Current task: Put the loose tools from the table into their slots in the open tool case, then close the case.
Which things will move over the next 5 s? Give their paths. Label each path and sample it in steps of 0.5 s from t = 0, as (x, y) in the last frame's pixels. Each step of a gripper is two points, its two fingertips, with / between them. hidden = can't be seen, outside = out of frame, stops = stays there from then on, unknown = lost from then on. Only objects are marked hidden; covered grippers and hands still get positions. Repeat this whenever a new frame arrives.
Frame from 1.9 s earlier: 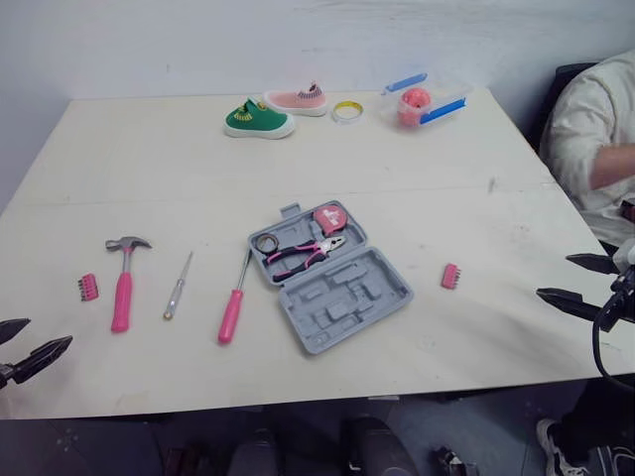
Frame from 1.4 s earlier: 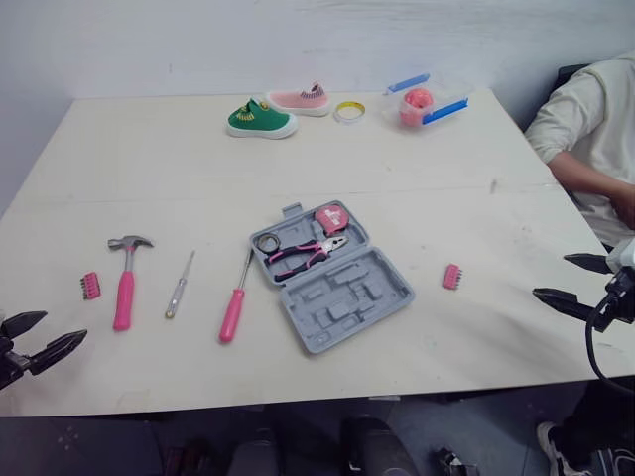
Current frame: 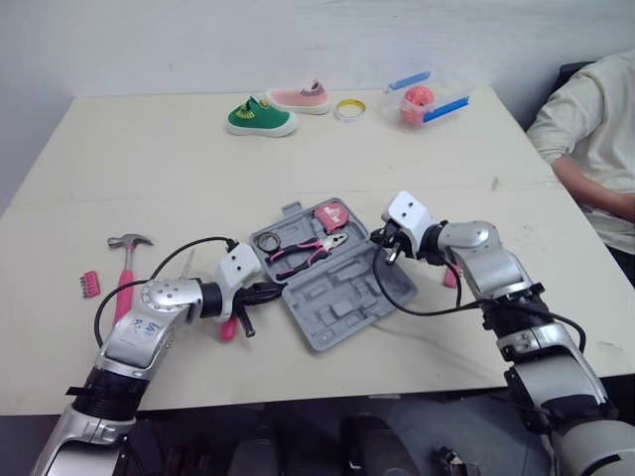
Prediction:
grey tool case: (333, 274) (337, 294) (337, 305) (337, 306) (337, 307) (338, 307) (340, 307) stops
clear tester screwdriver: (180, 285) (182, 284) (184, 284) (182, 284) (181, 284) (202, 283) (237, 279) (272, 276) (291, 286) (310, 296) (329, 306)
pink-handled hammer: (126, 280) (129, 278) (131, 278) (130, 278) (129, 278) (130, 277) (131, 277) (133, 277) (135, 275) stops
pink bit holder: (89, 285) (93, 283) (95, 283) (94, 283) (94, 283) hidden hidden hidden hidden hidden (103, 275)
left gripper: (285, 286)/(283, 292) (287, 289)/(284, 292) (286, 295)/(283, 297) (219, 295)/(234, 305) (153, 295)/(185, 312) (158, 291)/(188, 309) (210, 283)/(226, 298) (263, 276)/(264, 287) (282, 284)/(283, 297) (301, 292)/(302, 308) (319, 300)/(320, 318)
right gripper: (372, 234)/(370, 239) (388, 279)/(385, 282) (391, 294)/(389, 297) (434, 271)/(424, 292) (477, 249)/(459, 287) (471, 248)/(454, 296) (431, 260)/(421, 314) (392, 273)/(388, 332) (399, 276)/(391, 335) (405, 279)/(394, 337) (412, 283)/(397, 339)

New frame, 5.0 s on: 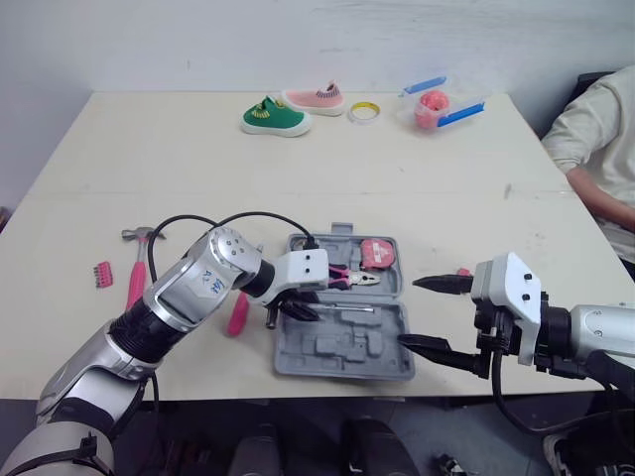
pink-handled hammer: (139, 273) (142, 272) (140, 275) (131, 279) (134, 277) (136, 276) (136, 276) (140, 275) (248, 260) (332, 308) (344, 321)
left gripper: (319, 300)/(320, 318) (325, 290)/(321, 312) (326, 297)/(324, 307) (295, 279)/(298, 292) (119, 310)/(149, 319) (90, 307)/(132, 310) (114, 287)/(161, 286) (132, 279)/(156, 278) (238, 258)/(247, 272) (321, 296)/(322, 315) (339, 309)/(338, 325)
right gripper: (412, 283)/(397, 339) (408, 288)/(392, 343) (408, 288)/(391, 342) (433, 287)/(411, 334) (538, 291)/(503, 324) (496, 263)/(468, 306) (408, 225)/(393, 286) (374, 211)/(363, 278) (407, 245)/(394, 303) (435, 285)/(419, 340) (438, 293)/(421, 348)

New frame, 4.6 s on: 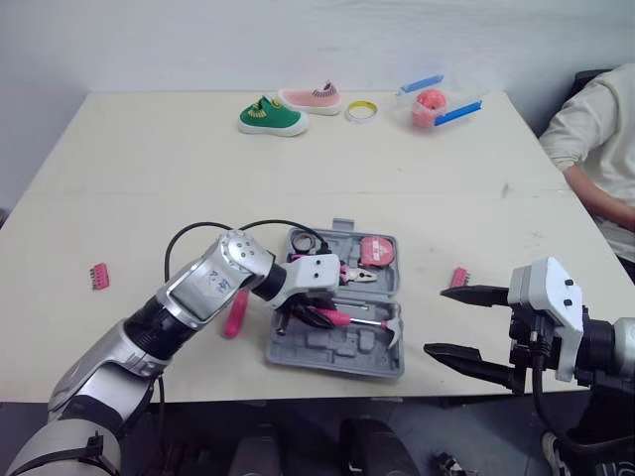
pink-handled hammer: (346, 320) (344, 321) (341, 322) (338, 322) (335, 326) stops
left gripper: (335, 306)/(334, 326) (340, 310)/(338, 325) (344, 314)/(342, 324) (348, 317)/(346, 322) (344, 321)/(342, 326) (290, 298)/(299, 310) (166, 281)/(198, 295) (80, 310)/(128, 306) (78, 285)/(134, 282) (73, 281)/(123, 276) (89, 277)/(129, 274)
right gripper: (440, 293)/(424, 348) (437, 293)/(421, 347) (435, 294)/(418, 347) (433, 295)/(415, 346) (433, 296)/(414, 346) (467, 291)/(443, 335) (510, 270)/(480, 309) (478, 235)/(457, 280) (385, 221)/(379, 279) (368, 222)/(364, 283) (367, 227)/(362, 286)

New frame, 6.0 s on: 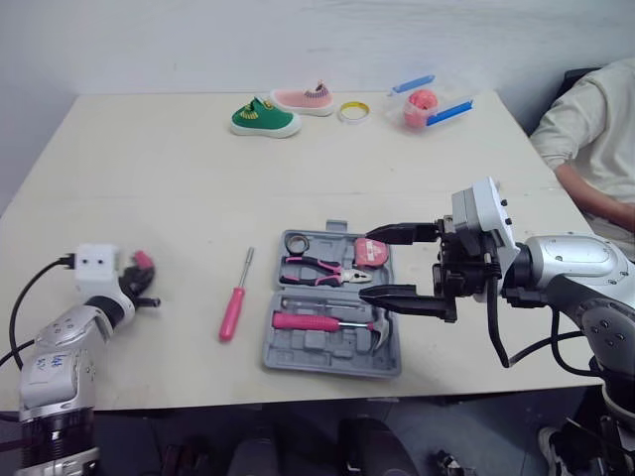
pink bit holder: (142, 262) (163, 270) (170, 270) (172, 269) (175, 267) (177, 264) (177, 265) (180, 264) (180, 264) (183, 263) (277, 303)
left gripper: (133, 268)/(152, 269) (130, 281)/(175, 281) (142, 274)/(187, 273) (149, 270)/(191, 268) (154, 269)/(192, 266) (160, 269)/(190, 265) (159, 277)/(191, 274) (167, 272)/(196, 268) (170, 265)/(196, 263) (176, 262)/(192, 262) (275, 293)/(277, 311)
right gripper: (365, 235)/(358, 294) (363, 242)/(357, 300) (361, 242)/(355, 301) (361, 240)/(355, 300) (361, 241)/(355, 301) (359, 245)/(355, 306) (360, 248)/(355, 307) (357, 251)/(351, 310) (356, 246)/(350, 307) (355, 246)/(349, 306) (363, 280)/(360, 341)

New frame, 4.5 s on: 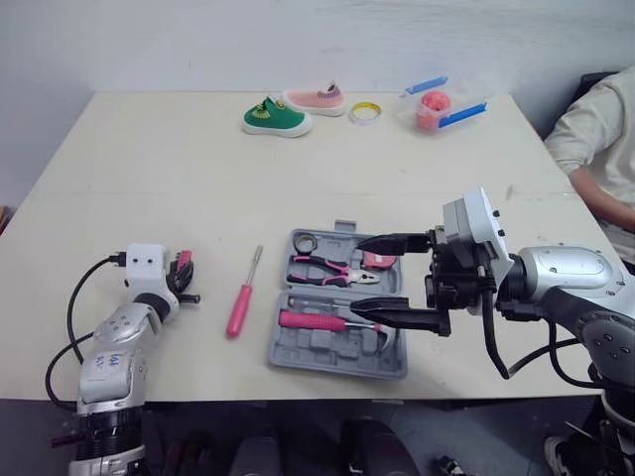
pink bit holder: (183, 263) (277, 303) (294, 332) (299, 334) (300, 335) (300, 335) (299, 334) (296, 334) stops
left gripper: (176, 262)/(192, 262) (275, 293)/(277, 311) (289, 326)/(292, 342) (293, 327)/(297, 343) (297, 322)/(297, 351) (297, 330)/(297, 340) (278, 308)/(278, 324) (184, 266)/(204, 291) (240, 259)/(246, 303) (339, 262)/(320, 326) (359, 258)/(339, 327)
right gripper: (355, 246)/(349, 306) (363, 280)/(360, 341) (363, 303)/(354, 362) (364, 302)/(354, 360) (367, 303)/(356, 360) (371, 298)/(360, 354) (424, 290)/(398, 332) (544, 319)/(493, 335) (533, 308)/(482, 314) (486, 285)/(441, 285) (473, 279)/(438, 281)

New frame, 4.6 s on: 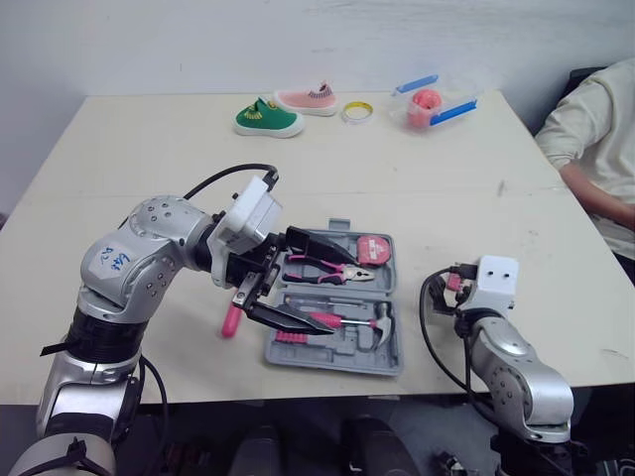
pink bit holder: (454, 281) (455, 279) (456, 277) (442, 284) (407, 304) (372, 324) (348, 335) (344, 337) (340, 339) (342, 339) (337, 338)
left gripper: (358, 263)/(335, 331) (359, 257)/(340, 325) (360, 251)/(344, 320) (354, 254)/(340, 322) (337, 272)/(325, 334) (321, 291)/(311, 347) (313, 301)/(303, 355) (312, 300)/(304, 353) (312, 302)/(304, 356) stops
right gripper: (476, 281)/(433, 280) (472, 279)/(439, 281) (469, 278)/(446, 282) (452, 283)/(437, 291) (415, 300)/(405, 312) (378, 317)/(372, 333) (352, 326)/(349, 345) (348, 327)/(345, 346) (344, 329)/(342, 348) (345, 329)/(344, 348) (339, 338)/(338, 347)

